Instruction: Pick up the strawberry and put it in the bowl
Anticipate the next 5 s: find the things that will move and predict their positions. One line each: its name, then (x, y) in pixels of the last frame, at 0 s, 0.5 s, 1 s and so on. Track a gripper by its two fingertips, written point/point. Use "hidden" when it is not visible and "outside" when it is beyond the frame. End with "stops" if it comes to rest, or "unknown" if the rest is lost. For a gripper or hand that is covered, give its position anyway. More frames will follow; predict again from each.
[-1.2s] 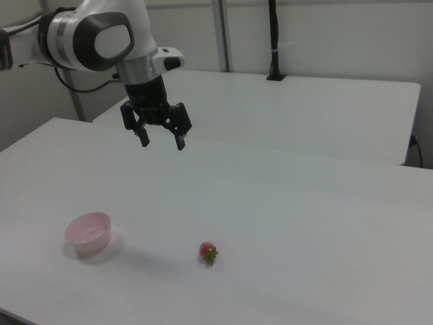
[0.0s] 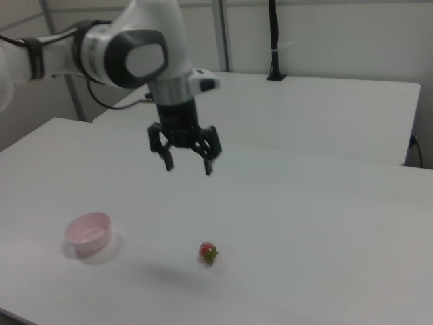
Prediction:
red strawberry: (208, 253) (208, 253) (208, 253) (208, 251) (209, 239) (210, 227) (180, 205) (128, 188) (86, 204) (86, 219) (85, 234)
black two-finger gripper: (170, 169)/(209, 174) (186, 214)/(222, 216) (195, 247)/(228, 246) (195, 254)/(226, 252) (198, 243)/(223, 241) (201, 233)/(221, 230) (172, 211)/(190, 209) (121, 193)/(138, 191) (84, 198)/(103, 197) (102, 178)/(127, 177) (119, 157)/(151, 157)

